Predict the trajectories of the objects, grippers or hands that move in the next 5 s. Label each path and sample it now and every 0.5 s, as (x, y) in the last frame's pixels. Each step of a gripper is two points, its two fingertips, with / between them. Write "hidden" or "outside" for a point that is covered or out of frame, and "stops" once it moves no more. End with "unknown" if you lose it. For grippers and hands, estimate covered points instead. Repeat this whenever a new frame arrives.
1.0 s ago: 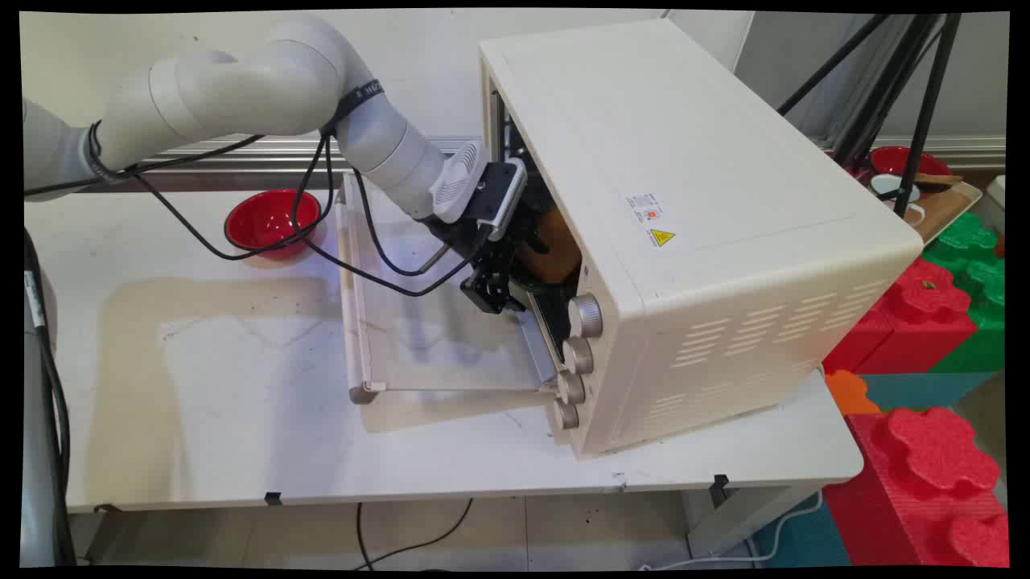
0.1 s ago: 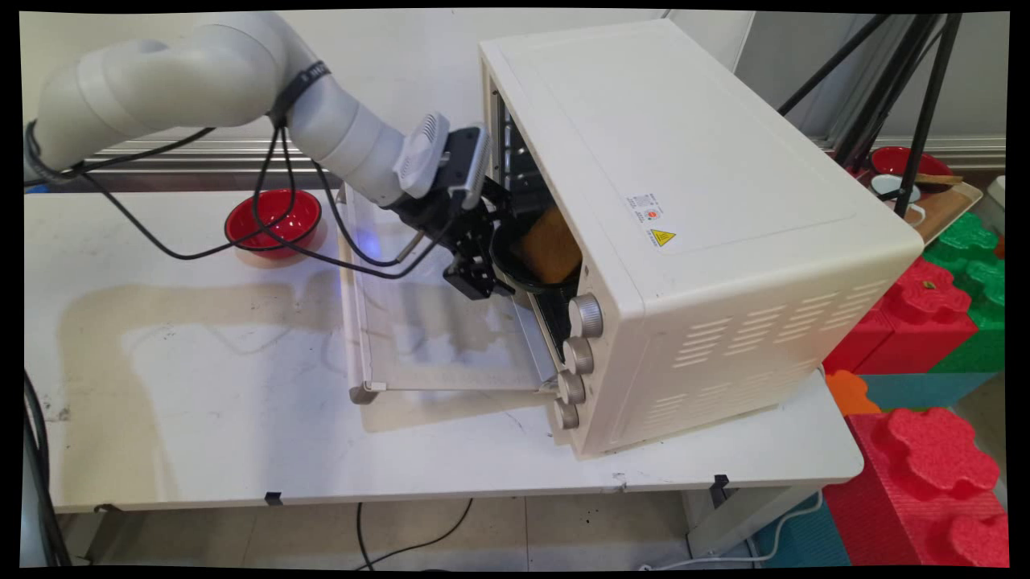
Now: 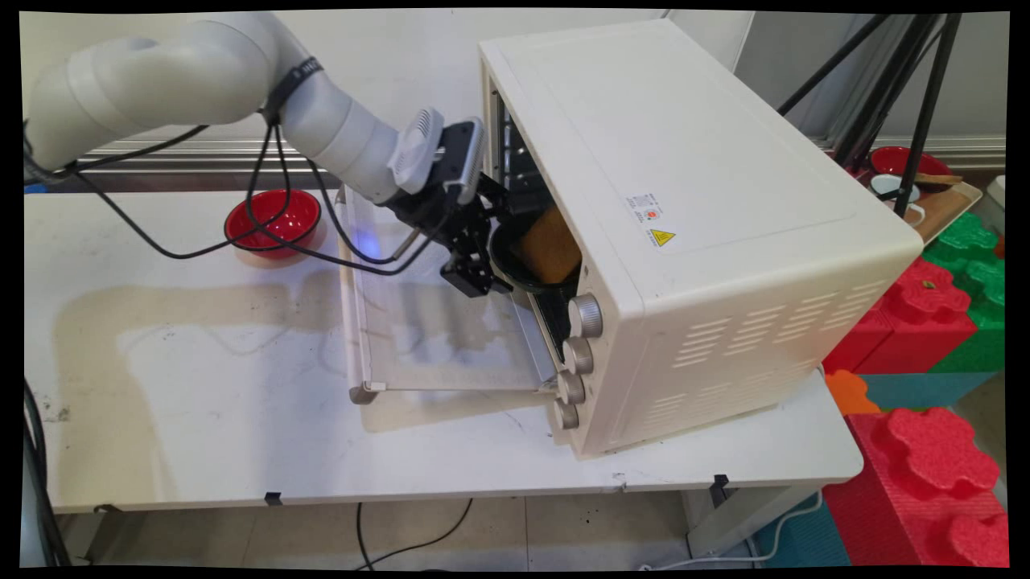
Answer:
black two-finger gripper: (515, 217)/(510, 288) (491, 203)/(487, 265) (451, 179)/(452, 240) (398, 187)/(397, 247) (345, 195)/(343, 255) (296, 205)/(291, 263) (289, 238)/(284, 280) (282, 271)/(277, 296) (280, 301)/(274, 313) (307, 318)/(300, 330) (333, 327)/(326, 338)

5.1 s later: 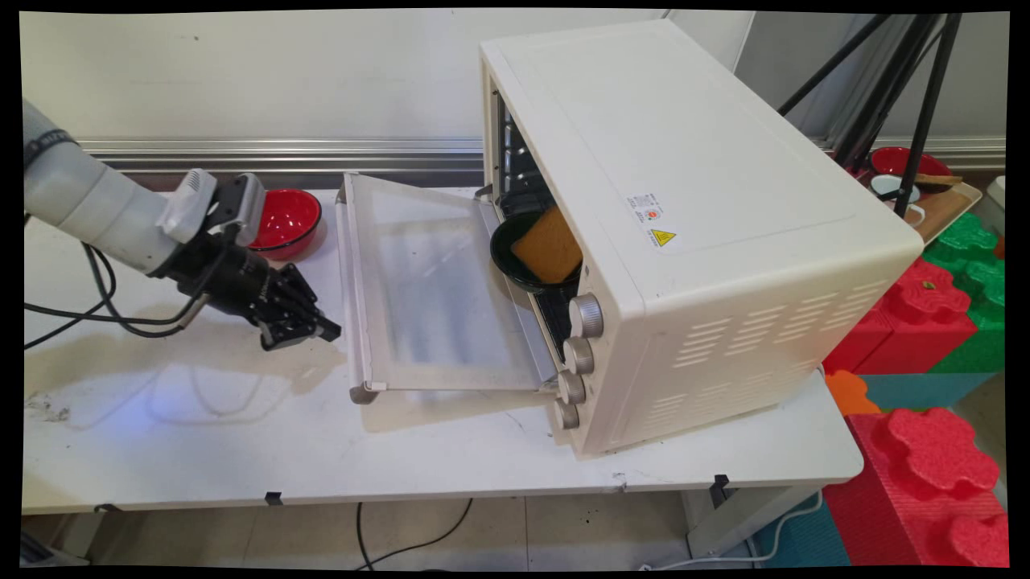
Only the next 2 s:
glass oven door with handle: (433, 288) (435, 286) (437, 278) (444, 265) (453, 251)
black two-finger gripper: (340, 328)/(333, 339) (354, 321)/(350, 332) (368, 306)/(364, 317) (383, 277)/(380, 288) (398, 245)/(396, 255)

